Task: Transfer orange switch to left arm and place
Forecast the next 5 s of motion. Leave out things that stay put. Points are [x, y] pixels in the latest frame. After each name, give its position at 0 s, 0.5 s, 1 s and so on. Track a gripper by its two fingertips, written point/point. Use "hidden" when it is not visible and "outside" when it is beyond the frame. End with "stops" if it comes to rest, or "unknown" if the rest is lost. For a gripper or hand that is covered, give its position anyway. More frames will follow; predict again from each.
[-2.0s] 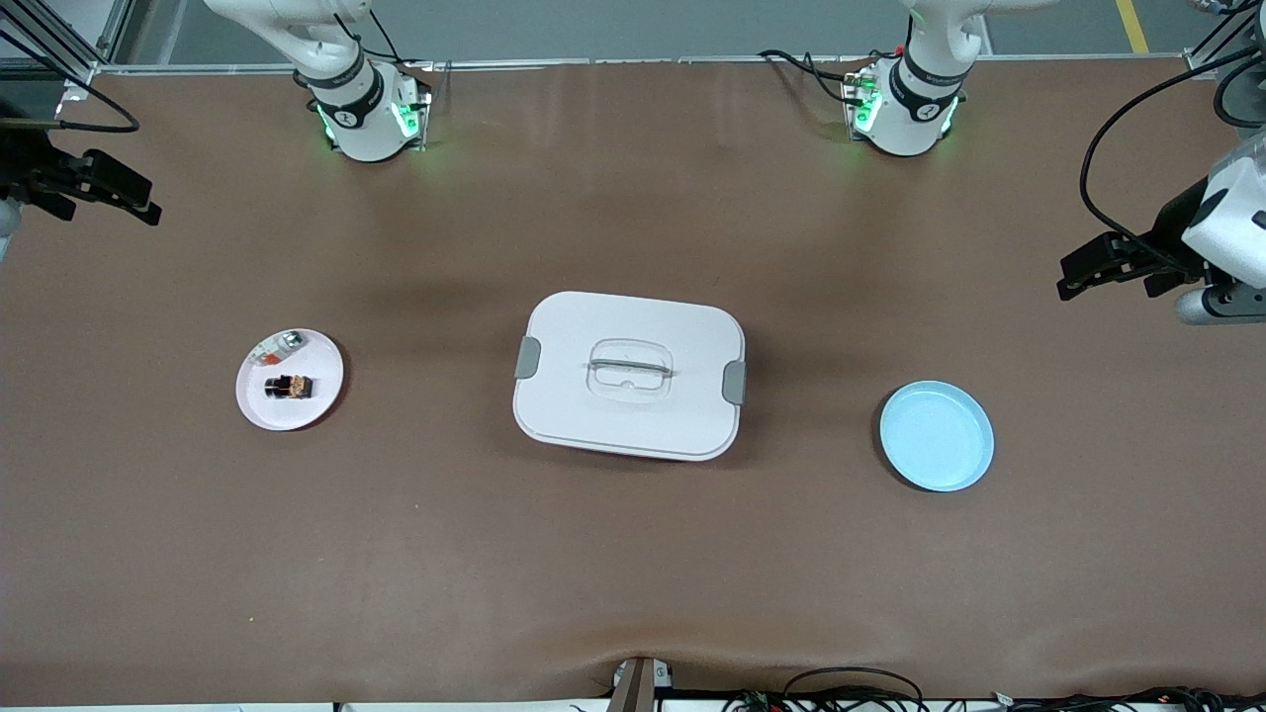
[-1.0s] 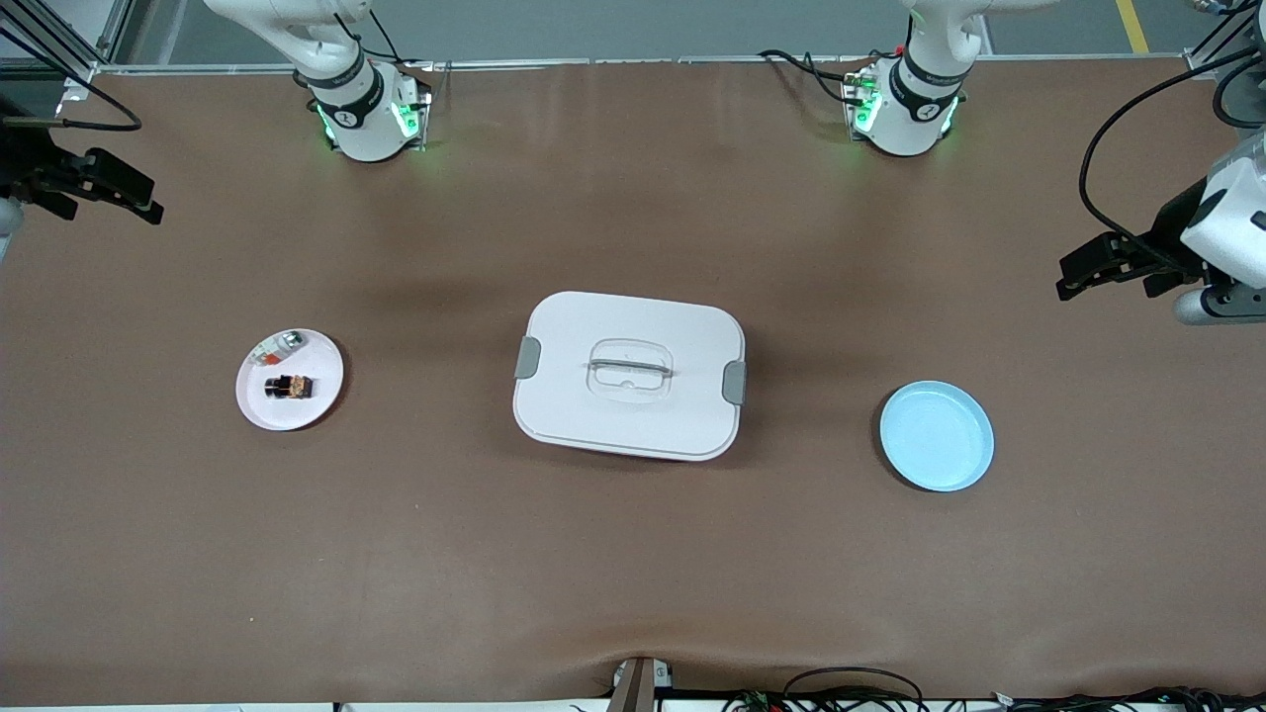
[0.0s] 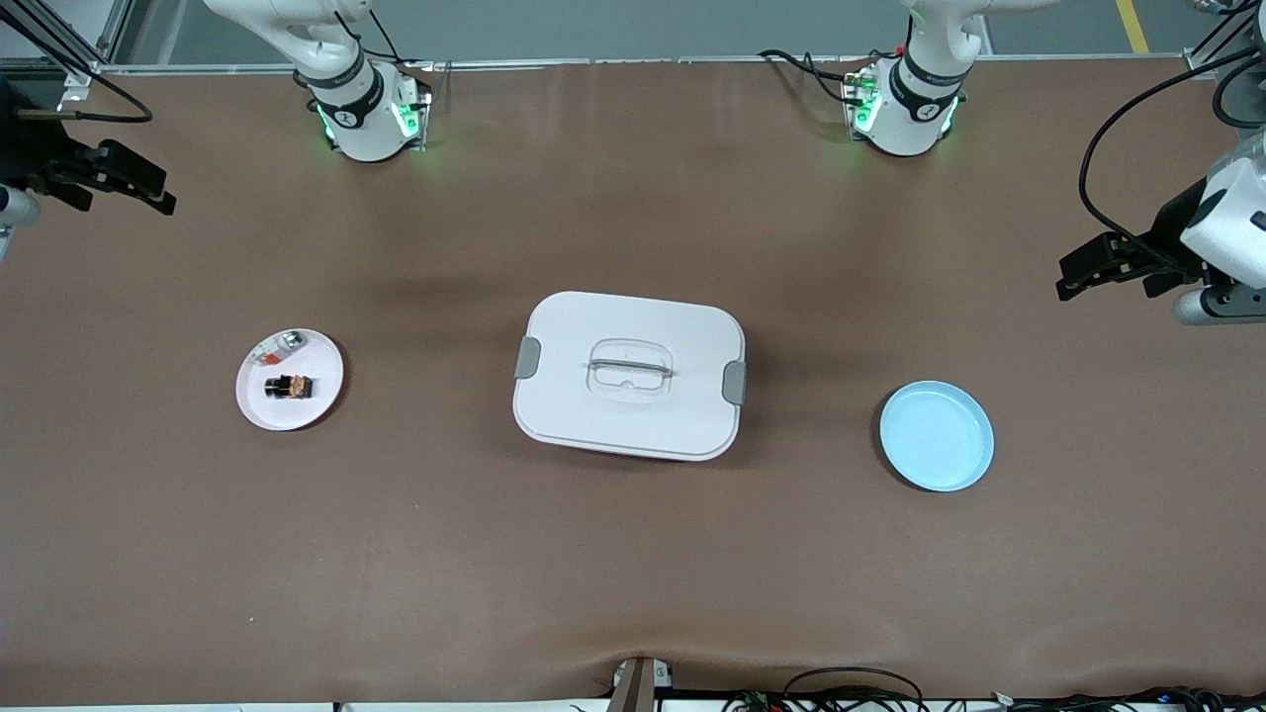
robot's right gripper: [94, 205]/[171, 208] [122, 228]/[194, 232] [152, 267]/[218, 272] [150, 275]/[214, 282] [187, 320]/[247, 327] [217, 354]/[272, 361] [230, 363]/[284, 370] [238, 376]/[290, 384] [239, 385]/[291, 393] [248, 382]/[298, 390] [254, 380]/[304, 388]

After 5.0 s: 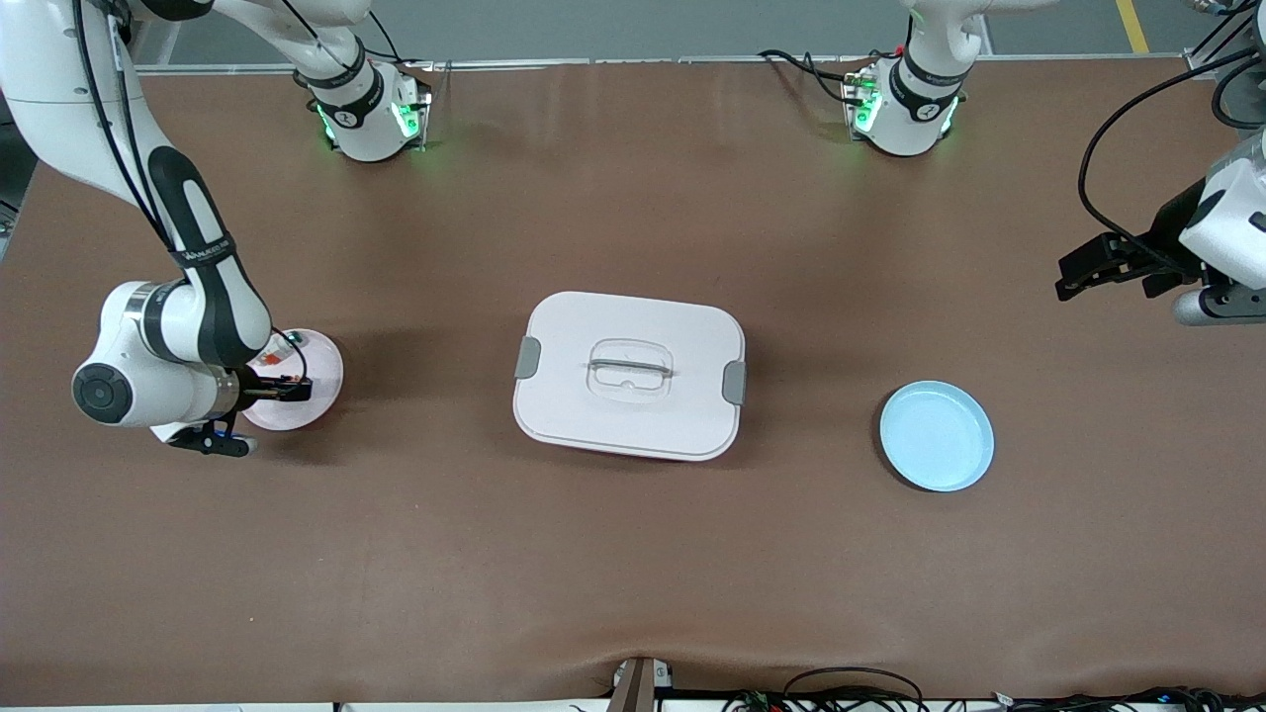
orange and black switch: [289, 388] [289, 388] [289, 388] [289, 388] [289, 388] [289, 388] [282, 388] [307, 379] [350, 366] [397, 352] [491, 332]
robot's left gripper: [1062, 294]/[1141, 291] [1062, 294]/[1141, 291] [1062, 294]/[1141, 291] [1063, 294]/[1142, 291] [1062, 294]/[1142, 291] [1062, 294]/[1141, 291] [1062, 294]/[1141, 291] [1060, 293]/[1140, 291] [1040, 281]/[1112, 286] [974, 258]/[1025, 277] [873, 295]/[921, 318]
robot's right gripper: [254, 380]/[303, 387] [254, 387]/[303, 395] [260, 385]/[308, 392] [262, 383]/[310, 389] [261, 384]/[309, 388] [270, 384]/[305, 388] [262, 384]/[299, 387] [270, 372]/[307, 380] [307, 352]/[345, 367] [375, 334]/[409, 356] [479, 311]/[509, 343]

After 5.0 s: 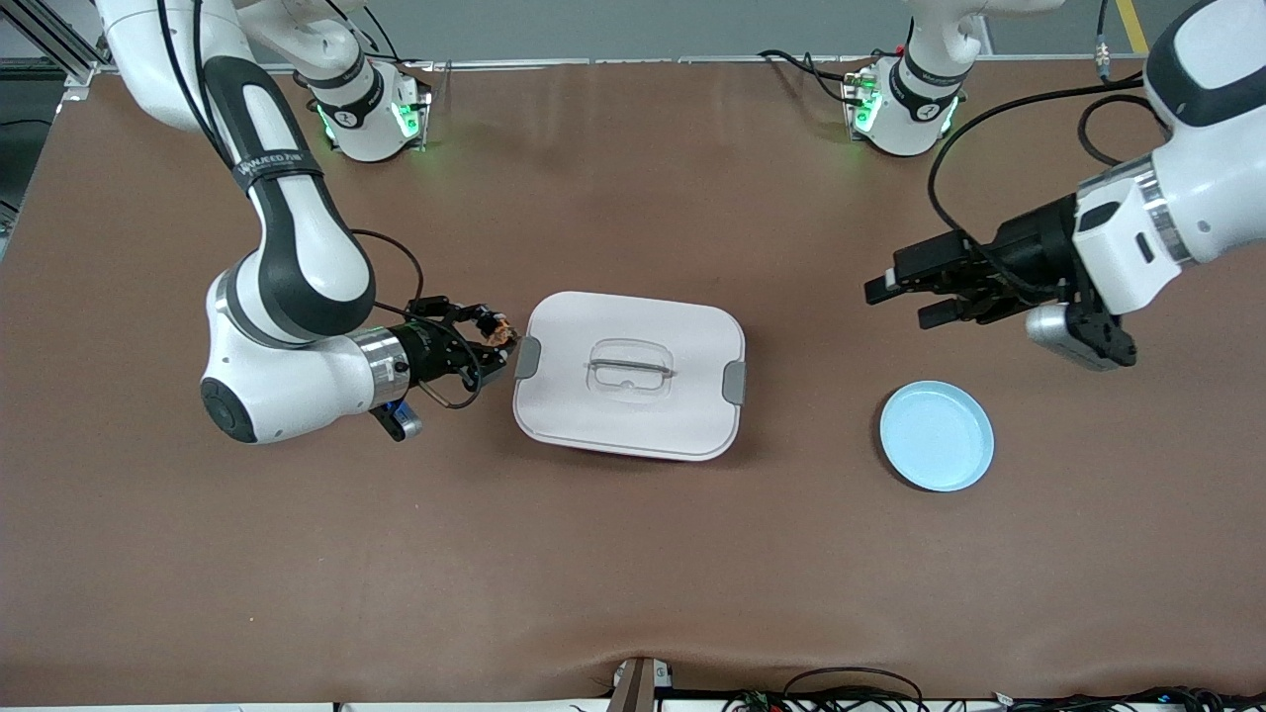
orange and black switch: [498, 330] [579, 324] [641, 321] [680, 317] [715, 313] [738, 312] [744, 317] [749, 321] [753, 322] [757, 321] [775, 319]
robot's left gripper: [868, 296]/[917, 319] [836, 300]/[885, 324] [811, 295]/[860, 318] [776, 284]/[826, 302] [744, 311]/[794, 319] [732, 315]/[783, 321] [730, 316]/[777, 322] [738, 319]/[758, 325] [743, 322]/[762, 328] [742, 322]/[762, 328] [758, 323]/[779, 329]
robot's right gripper: [484, 310]/[513, 343] [566, 298]/[589, 340] [634, 289]/[651, 337] [687, 288]/[698, 339] [722, 292]/[727, 346] [742, 281]/[746, 336] [749, 283]/[751, 339] [758, 287]/[758, 343] [764, 288]/[763, 345] [768, 275]/[766, 350] [770, 272]/[767, 350]

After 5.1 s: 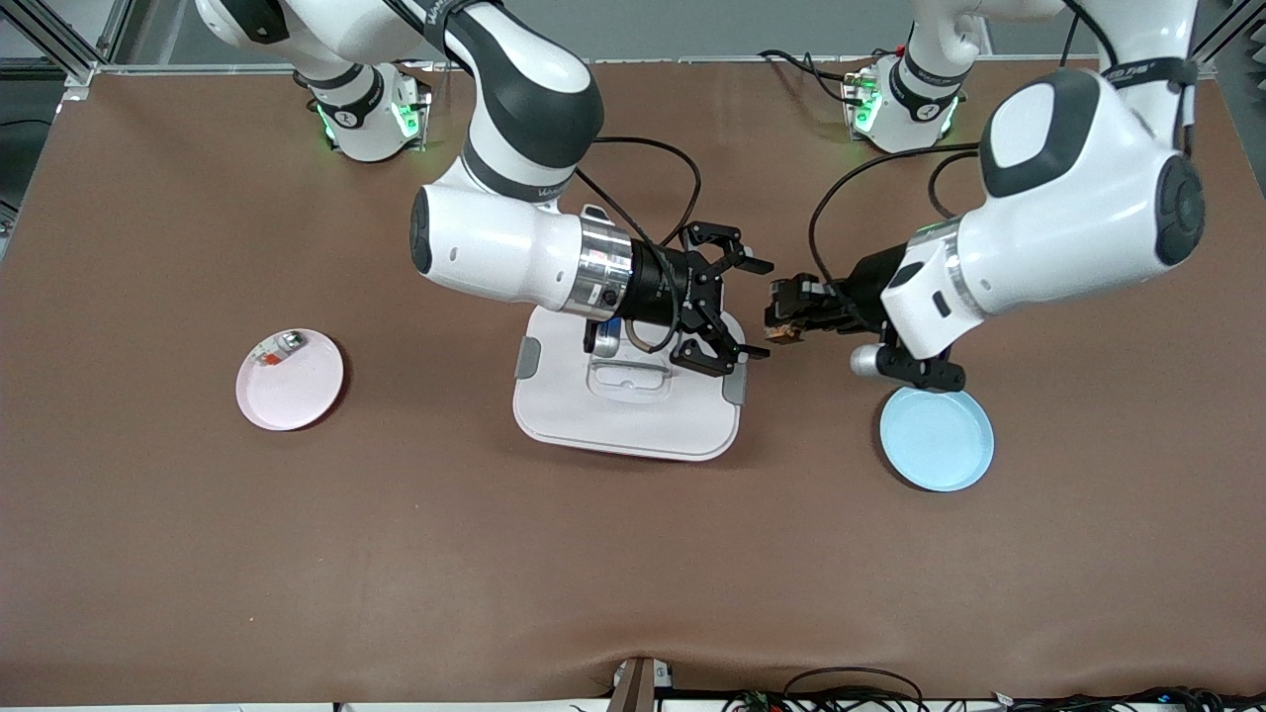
orange and black switch: [779, 318] [840, 289] [901, 259] [966, 249] [1017, 278] [1019, 329] [993, 378] [973, 393] [961, 403] [948, 415] [944, 417]
robot's left gripper: [770, 316]/[791, 322] [845, 274]/[869, 281] [884, 239]/[910, 241] [962, 253]/[988, 245] [1023, 285]/[1042, 267] [1027, 356]/[1037, 332] [1004, 399]/[1007, 376] [986, 405]/[989, 384] [969, 418]/[972, 398] [957, 429]/[960, 409] [947, 429]/[951, 410]
robot's right gripper: [770, 272]/[767, 351] [756, 280]/[755, 358] [634, 298]/[655, 367] [499, 292]/[548, 335] [365, 315]/[428, 326] [218, 332]/[286, 327] [138, 317]/[206, 318] [139, 301]/[211, 301] [118, 303]/[194, 305] [89, 281]/[174, 285] [97, 257]/[182, 260]

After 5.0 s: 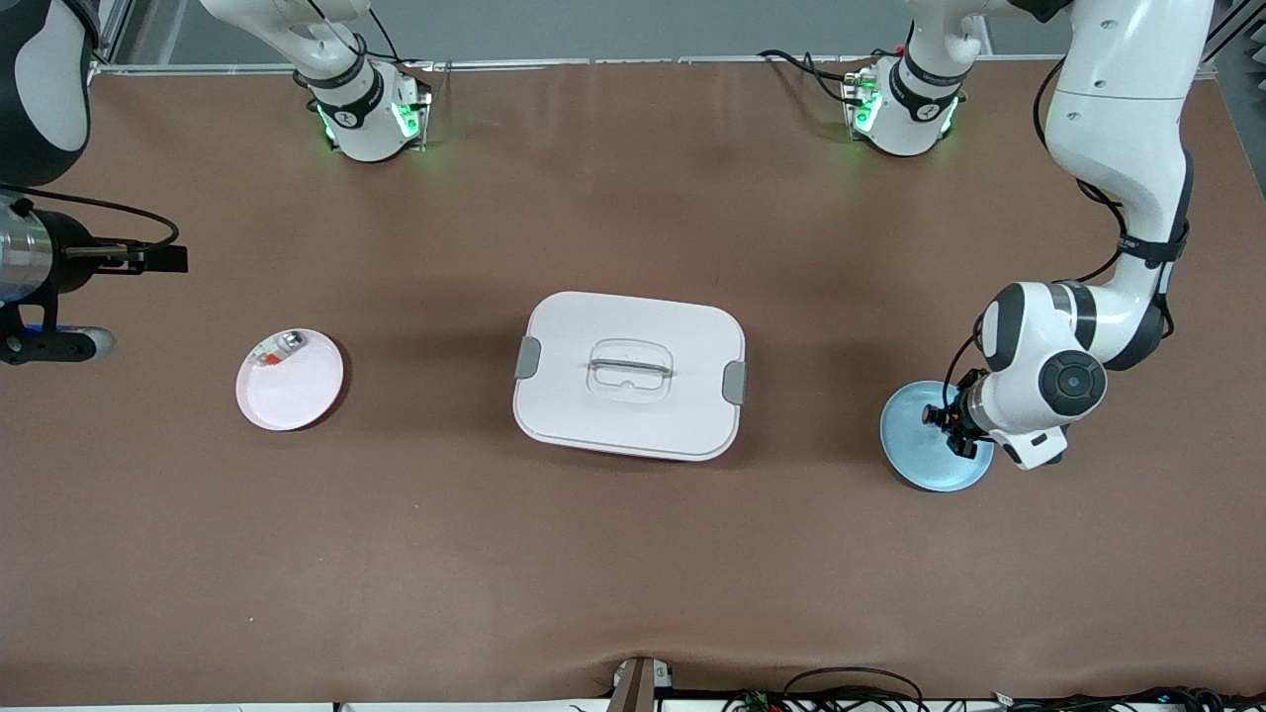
robot's left gripper: [948, 430]/[952, 410] [948, 428]/[951, 409] [948, 439]/[955, 400] [951, 445]/[979, 401] [945, 428]/[997, 410] [947, 424]/[1003, 418] [969, 427]/[1029, 421] [1007, 388]/[1074, 382] [1041, 330]/[1114, 324] [1070, 292]/[1149, 285] [1089, 284]/[1173, 277]
robot's right gripper: [97, 257]/[182, 260] [72, 263]/[145, 267] [75, 263]/[149, 272] [78, 264]/[151, 275] [93, 242]/[164, 253] [113, 226]/[183, 236] [110, 217]/[180, 229] [110, 213]/[180, 227] [105, 216]/[178, 224] [96, 219]/[171, 223] [91, 213]/[167, 217]

